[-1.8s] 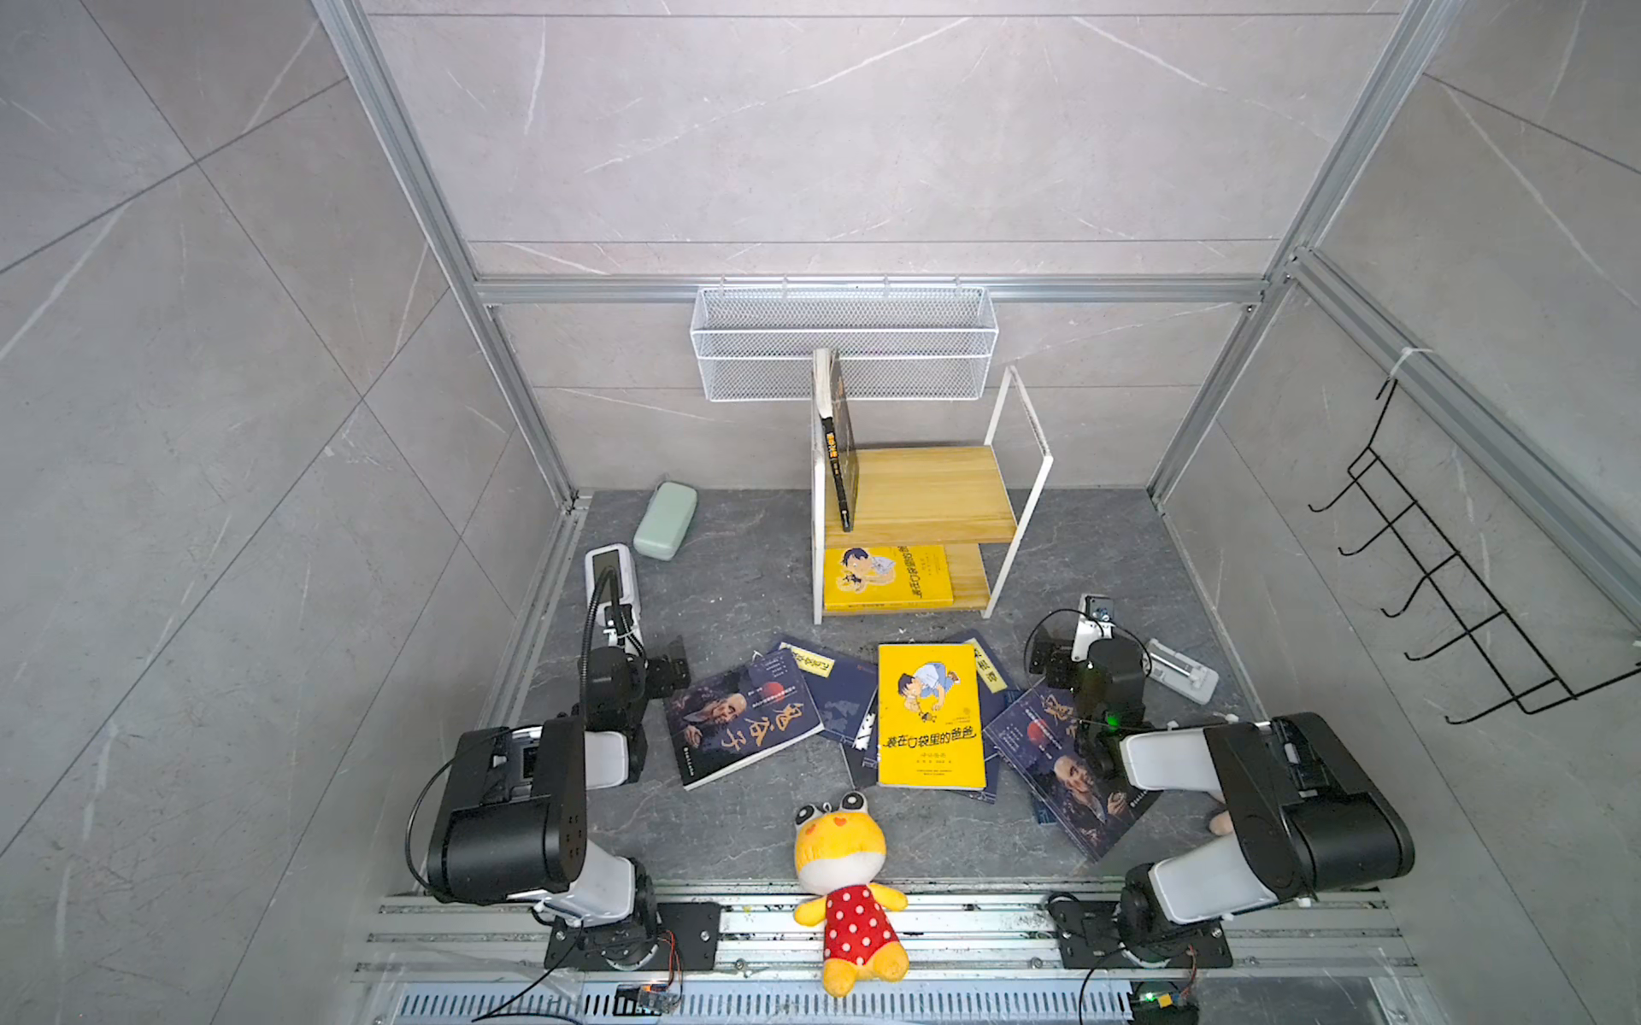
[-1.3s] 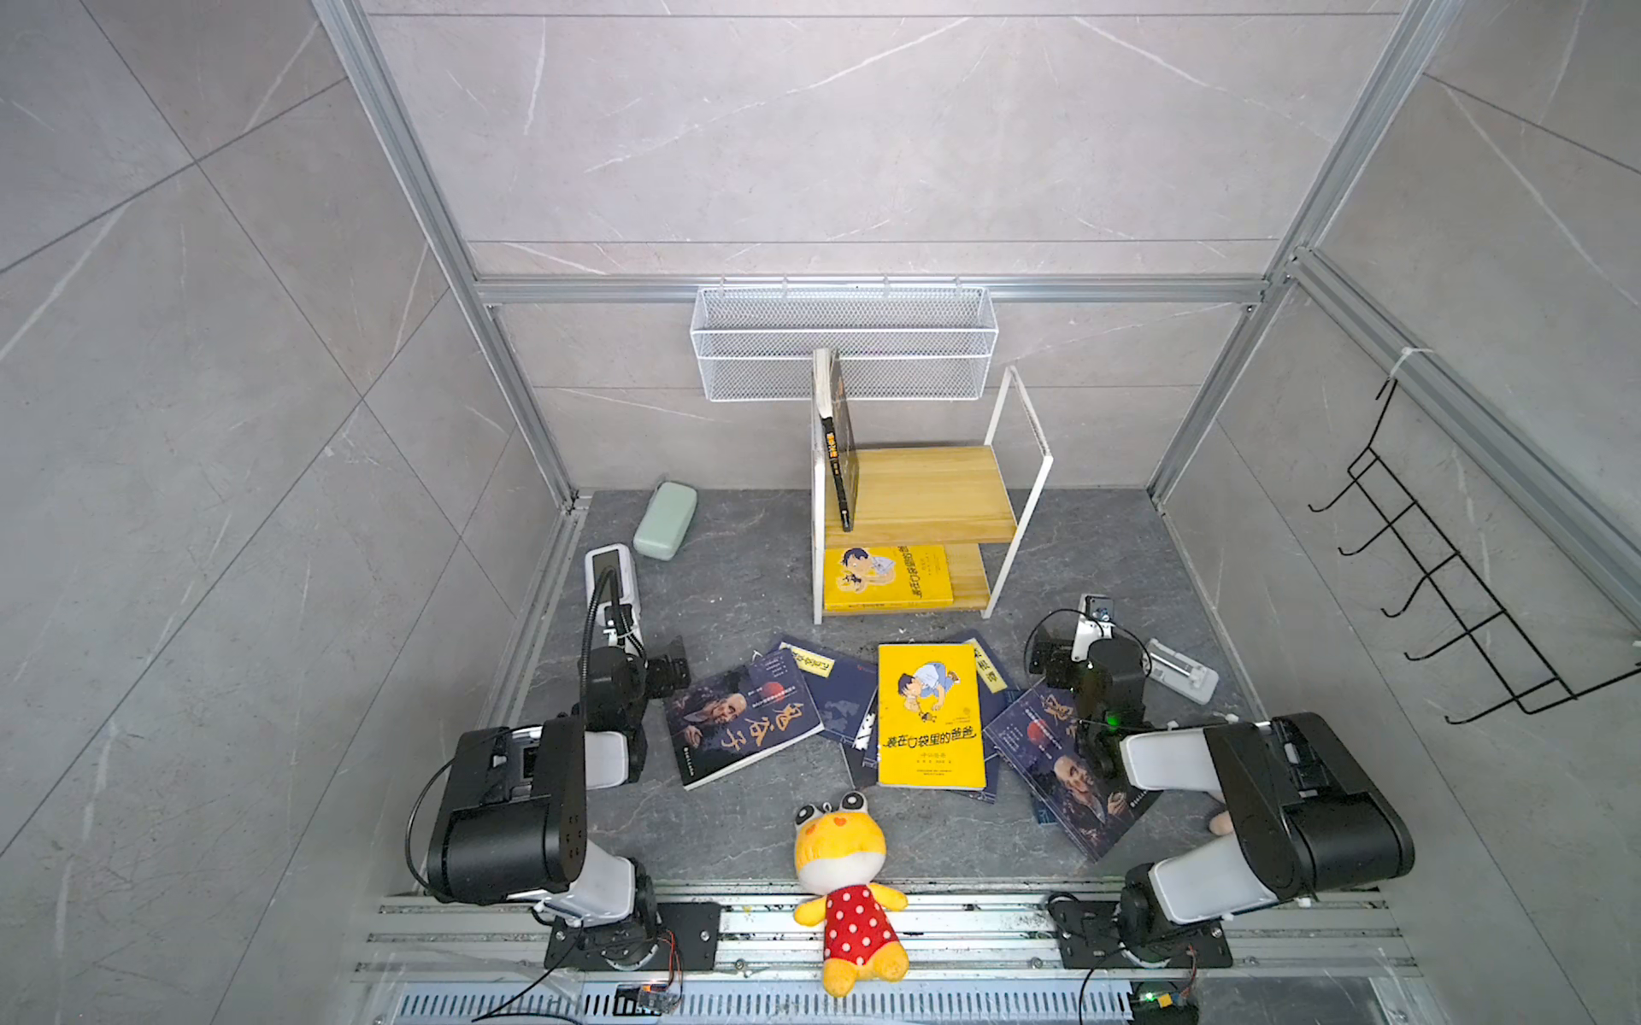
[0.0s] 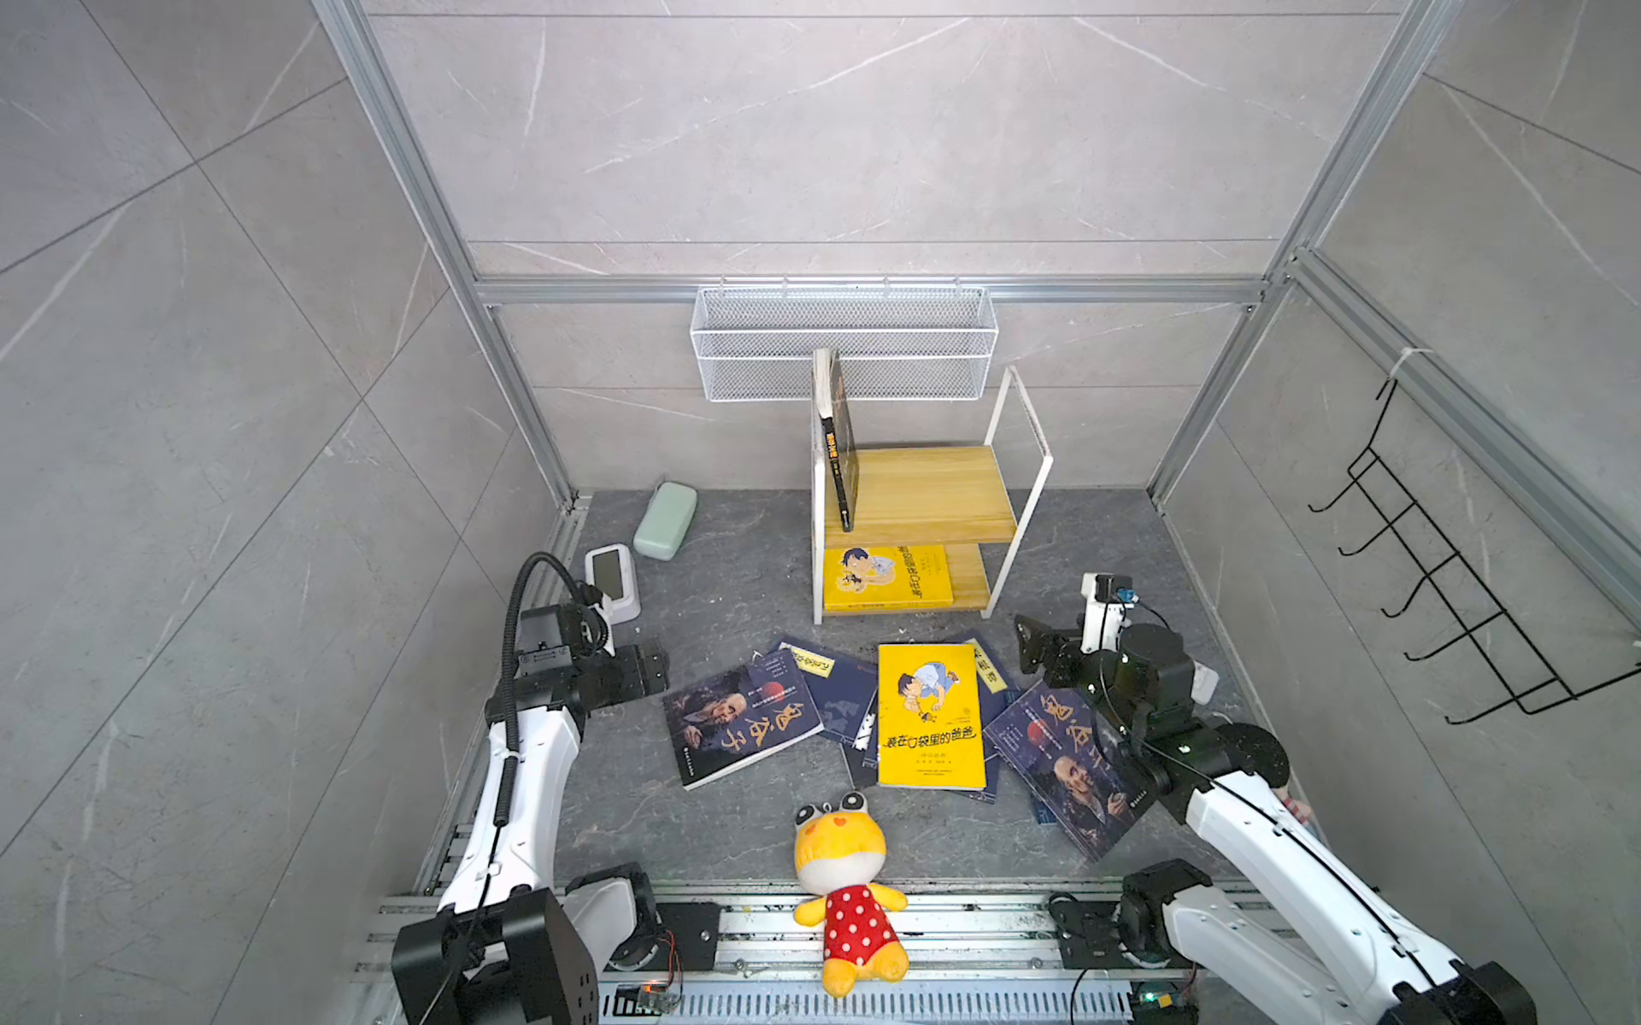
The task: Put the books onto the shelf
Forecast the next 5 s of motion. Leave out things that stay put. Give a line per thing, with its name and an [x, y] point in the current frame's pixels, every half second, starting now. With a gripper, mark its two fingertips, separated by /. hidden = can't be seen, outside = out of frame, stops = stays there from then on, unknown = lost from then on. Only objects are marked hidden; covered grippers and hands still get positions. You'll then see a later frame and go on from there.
dark purple book with portrait cover: [744, 715] [744, 715] [744, 715] [741, 715] [738, 715] [735, 713] [733, 706] [740, 690] [765, 663] [796, 646] [814, 649]
robot's left gripper: [602, 677]/[668, 659] [632, 698]/[684, 671] [646, 723]/[692, 690] [659, 723]/[698, 687] [664, 720]/[701, 684] [666, 719]/[700, 681] [667, 718]/[701, 681] [657, 720]/[697, 684] [622, 646]/[677, 626] [630, 525]/[693, 543] [715, 544]/[758, 606]
robot's right gripper: [1016, 618]/[1076, 617] [933, 659]/[985, 646] [830, 686]/[880, 670] [781, 698]/[827, 692] [775, 708]/[817, 713] [764, 700]/[789, 709] [773, 706]/[784, 710] [779, 700]/[785, 701] [801, 671]/[808, 668] [847, 640]/[853, 631] [876, 653]/[878, 641]

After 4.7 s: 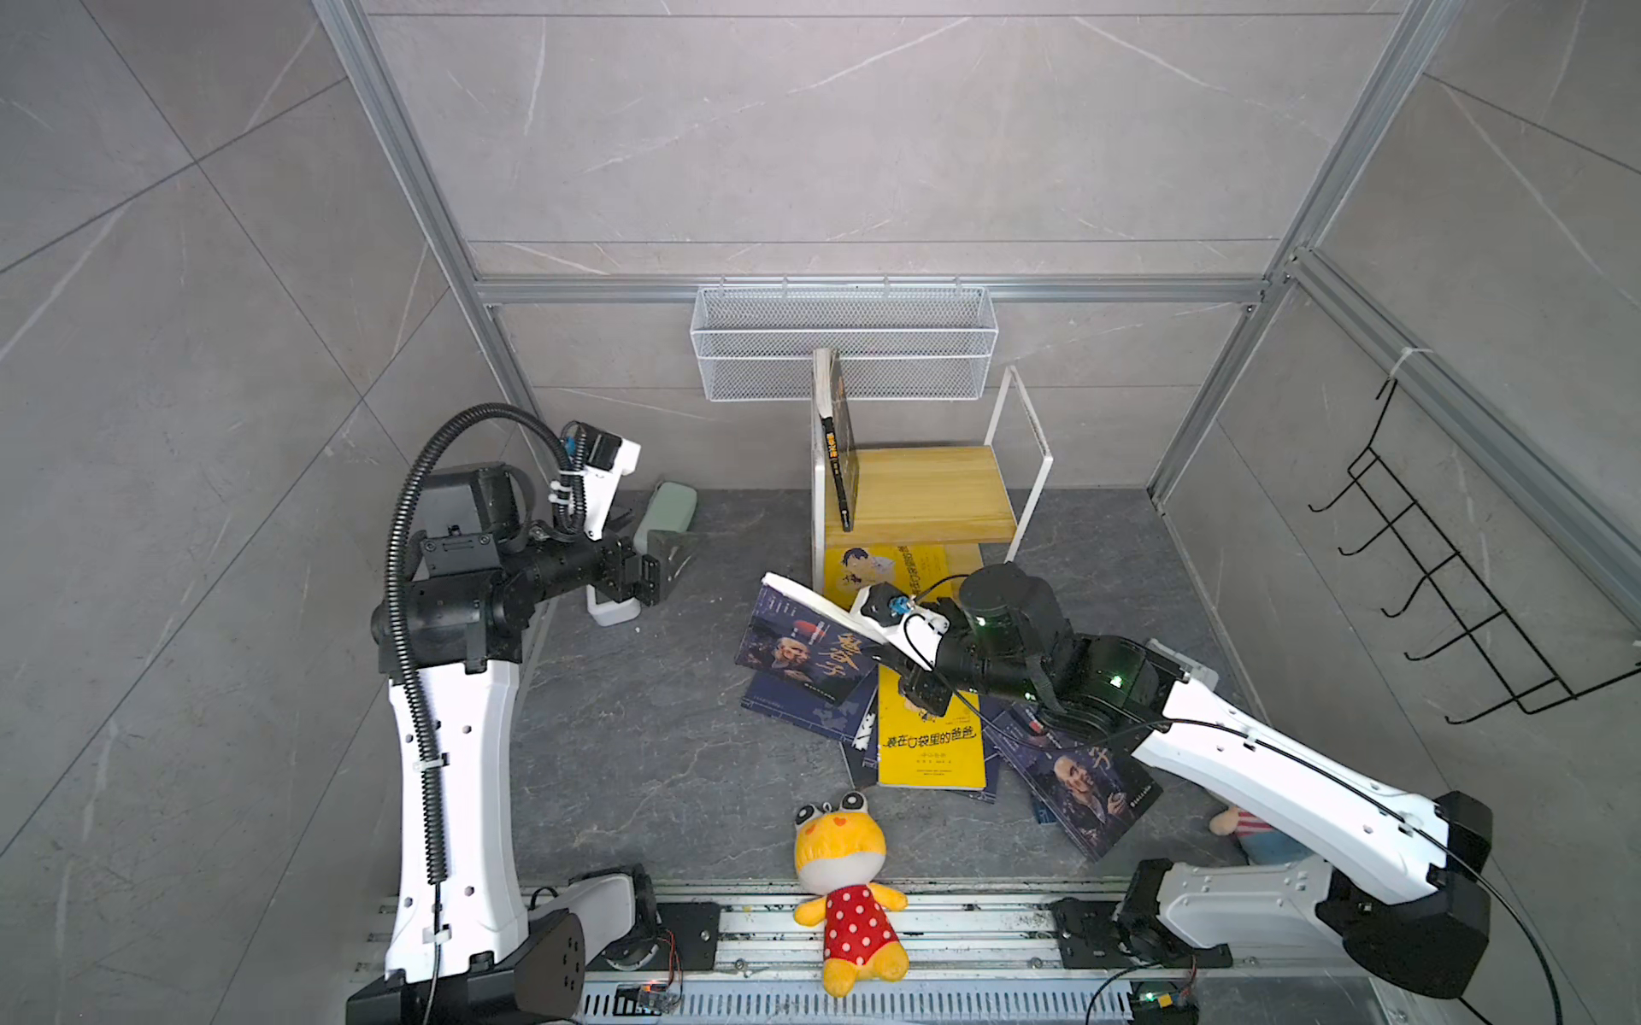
dark purple book with portrait cover: [810, 638] [818, 659] [818, 661] [815, 661] [810, 661] [806, 663] [805, 667] [783, 659] [762, 584] [745, 560] [752, 555]
robot's left gripper: [646, 508]/[707, 542] [742, 572]/[774, 641] [772, 628]/[784, 681] [769, 625]/[784, 693] [767, 612]/[782, 678] [771, 643]/[781, 687] [775, 659]/[777, 668] [748, 632]/[753, 639] [706, 576]/[712, 575] [677, 557]/[678, 552] [680, 555]/[681, 550]
robot's right gripper: [864, 649]/[868, 638] [869, 657]/[870, 645] [852, 665]/[851, 653] [847, 662]/[846, 650] [842, 659]/[842, 647] [838, 658]/[838, 646] [839, 658]/[839, 646] [845, 666]/[874, 580] [884, 625]/[948, 555] [771, 689]/[811, 617] [727, 660]/[764, 602]

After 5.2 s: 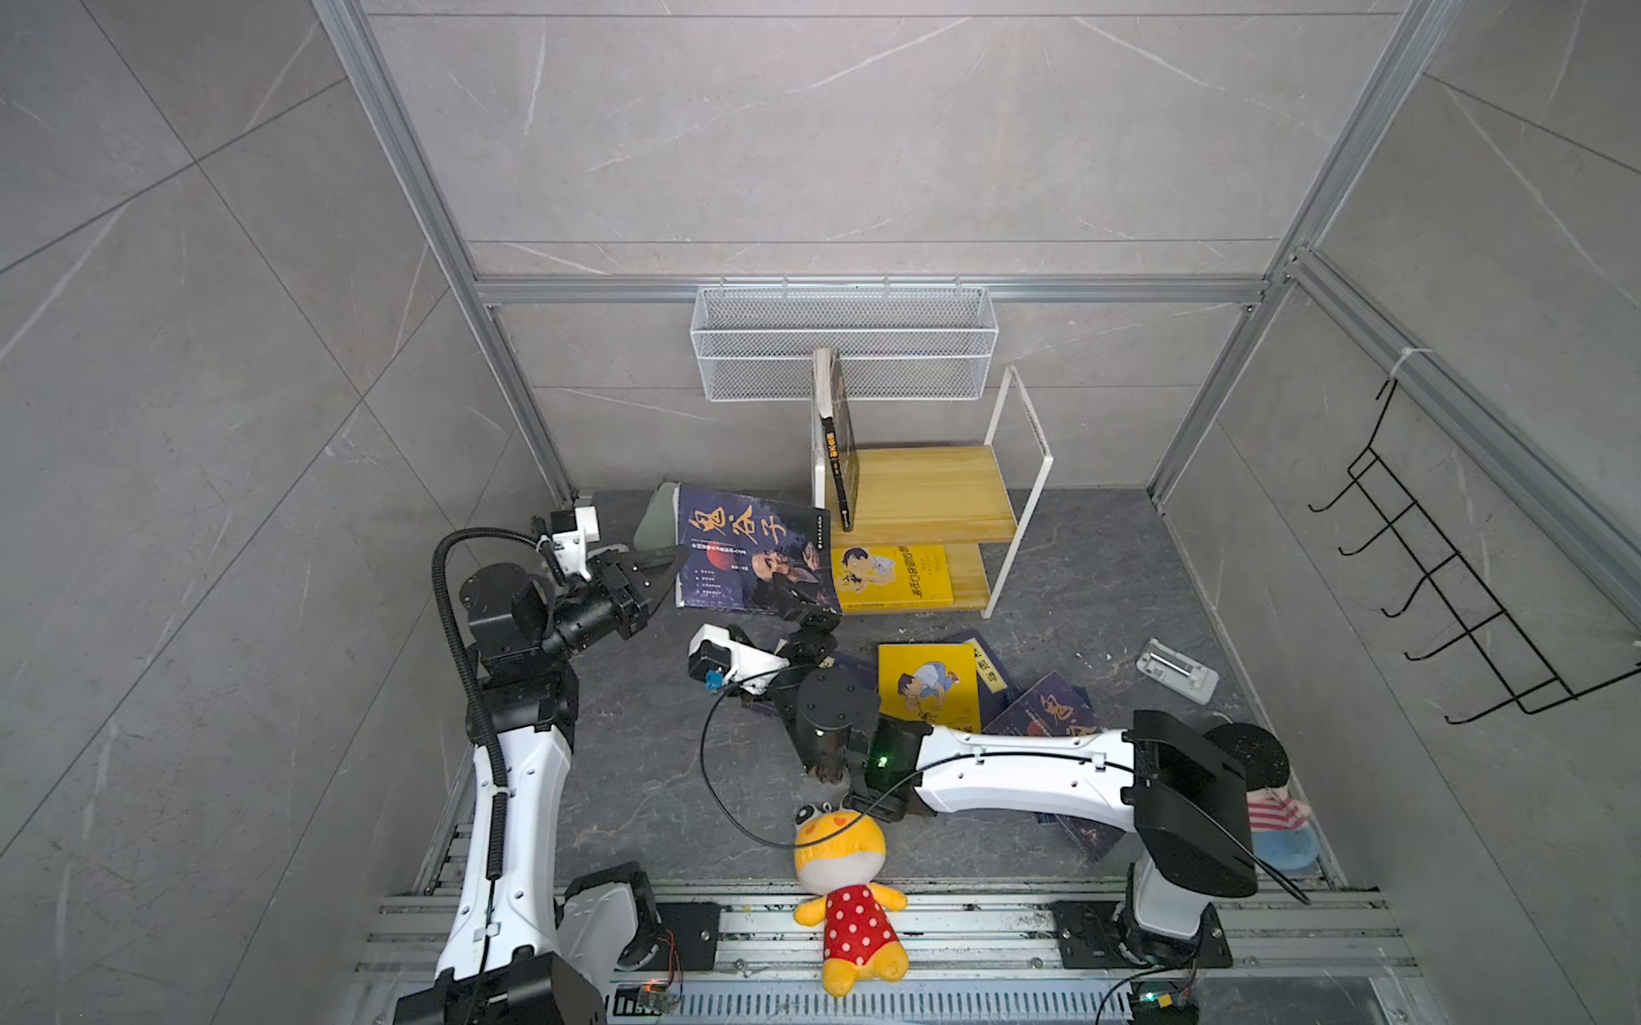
dark purple book with portrait cover: [754, 553] [769, 567] [825, 574] [907, 544] [927, 473] [906, 423] [888, 424] stops
robot's left gripper: [686, 556]/[686, 551] [697, 560]/[698, 551] [688, 573]/[699, 548] [664, 612]/[700, 587] [662, 630]/[710, 619] stops
robot's right gripper: [732, 625]/[774, 574] [746, 593]/[752, 587] [838, 611]/[846, 604] [928, 576]/[938, 573] [937, 499]/[947, 499] [910, 431]/[920, 431] [886, 449]/[895, 448] [877, 443]/[886, 442] [892, 427]/[901, 427] [882, 439]/[891, 438] [868, 447]/[881, 445]

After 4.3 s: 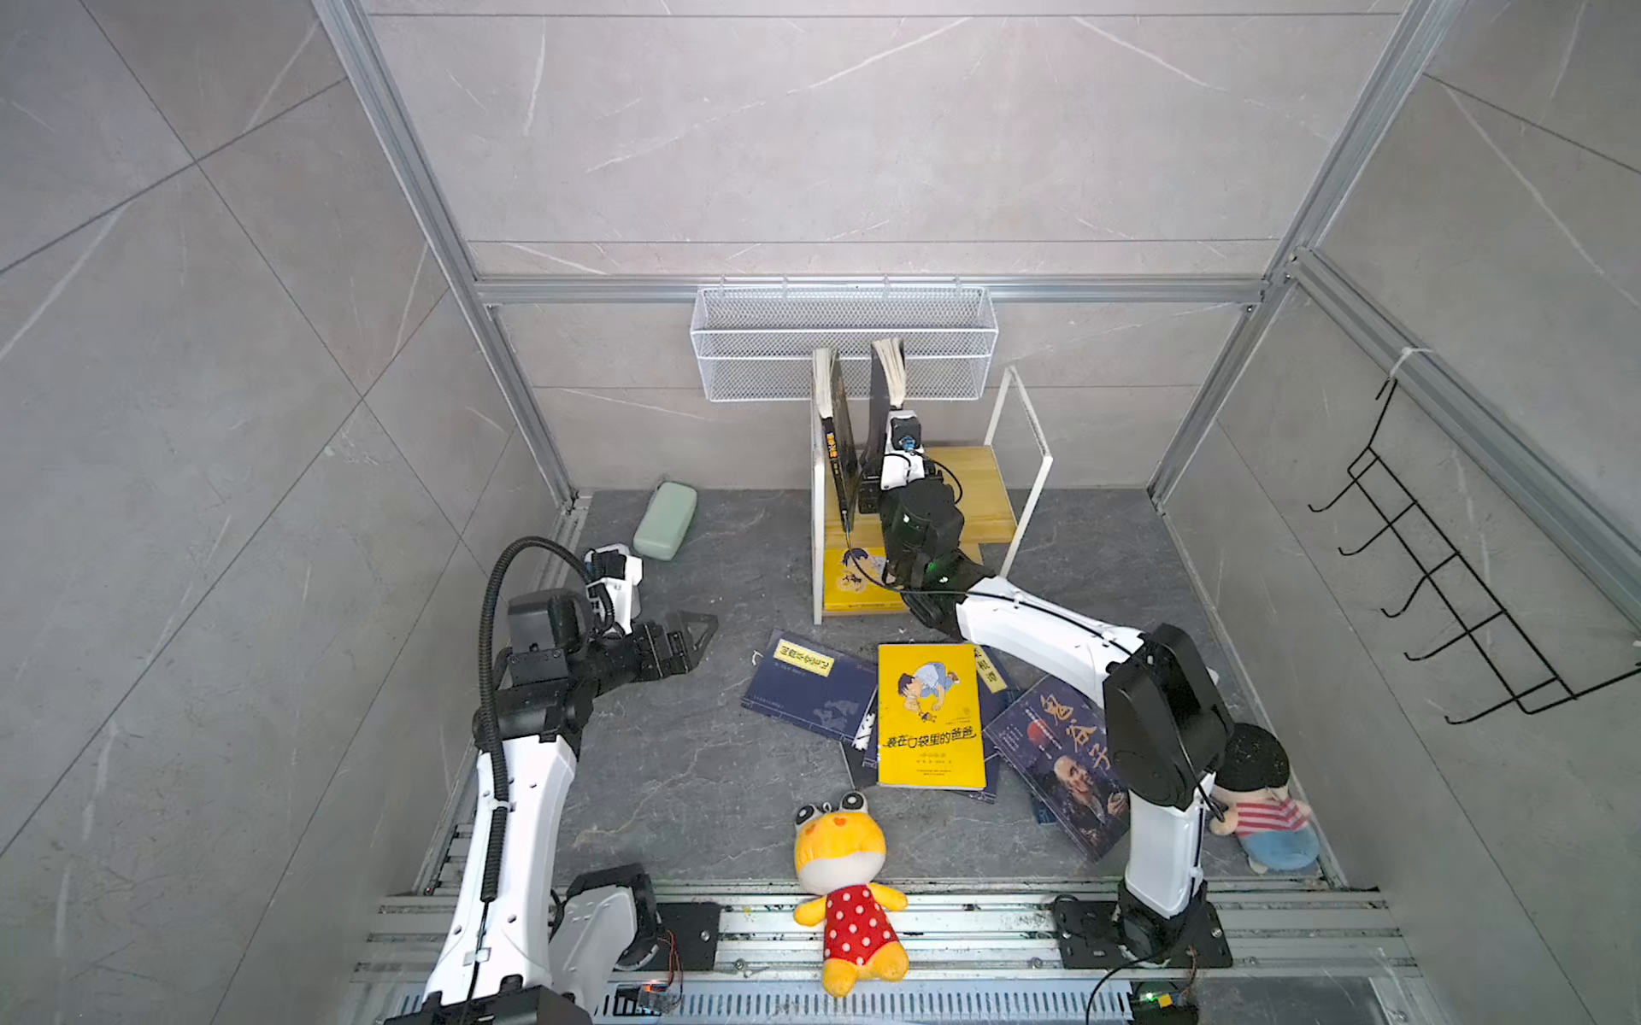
dark purple book with portrait cover: [885, 425] [880, 429] [875, 433] [872, 436] [875, 438] [877, 438] [886, 438] [892, 436] [869, 430] [857, 428] [851, 428]
robot's right gripper: [884, 437]/[893, 436] [872, 443]/[881, 442] [857, 453]/[880, 448] [845, 469]/[875, 458] [848, 471]/[883, 452] [842, 522]/[884, 462] [904, 510]/[940, 448] [895, 440]/[953, 393] [877, 416]/[938, 375] [853, 381]/[915, 346] [850, 366]/[904, 346]

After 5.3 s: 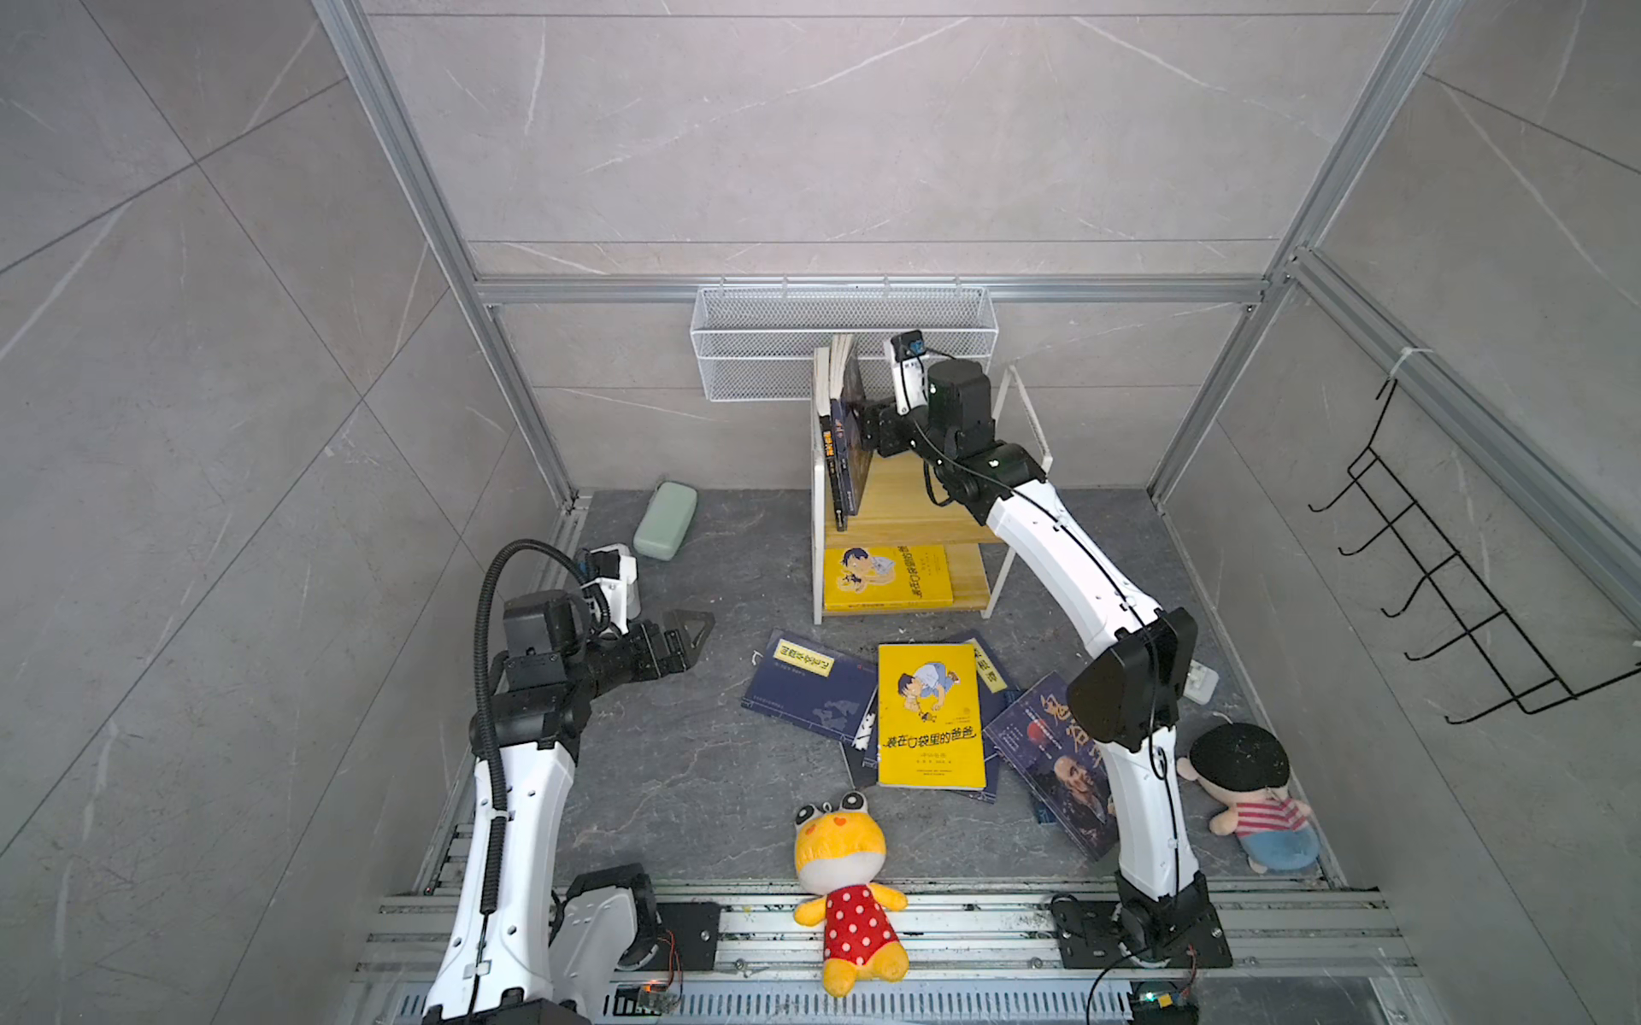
robot's right gripper: [852, 406]/[901, 390] [863, 466]/[913, 441] [843, 467]/[891, 439] [838, 471]/[880, 448] [866, 462]/[873, 458] [844, 479]/[853, 474] [840, 491]/[871, 469] [829, 510]/[869, 479] [820, 473]/[861, 436] [806, 438]/[852, 409] [827, 418]/[842, 410]

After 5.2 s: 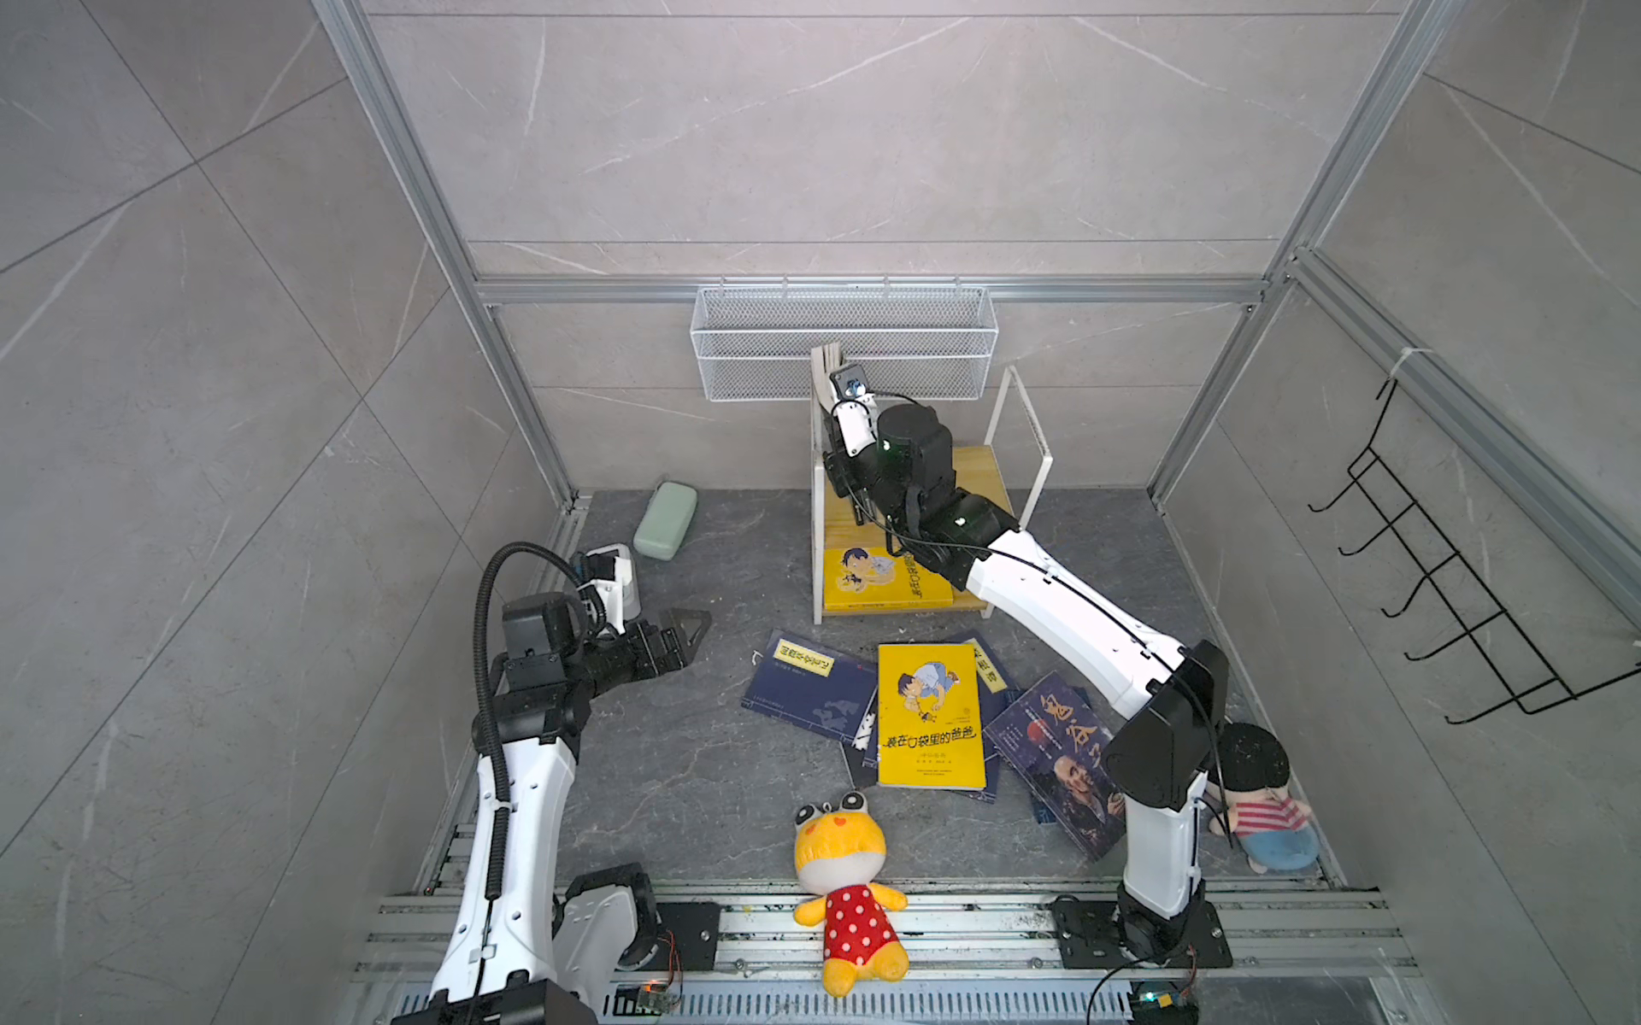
robot's right gripper: [828, 421]/[844, 413] [815, 439]/[832, 430] [792, 449]/[835, 423] [879, 469]/[934, 444] [902, 409]/[911, 409] [908, 425]/[909, 425] [881, 431]/[882, 432] [866, 433]/[868, 434] [867, 433]/[868, 433] [862, 434]/[863, 434] [875, 420]/[876, 420]

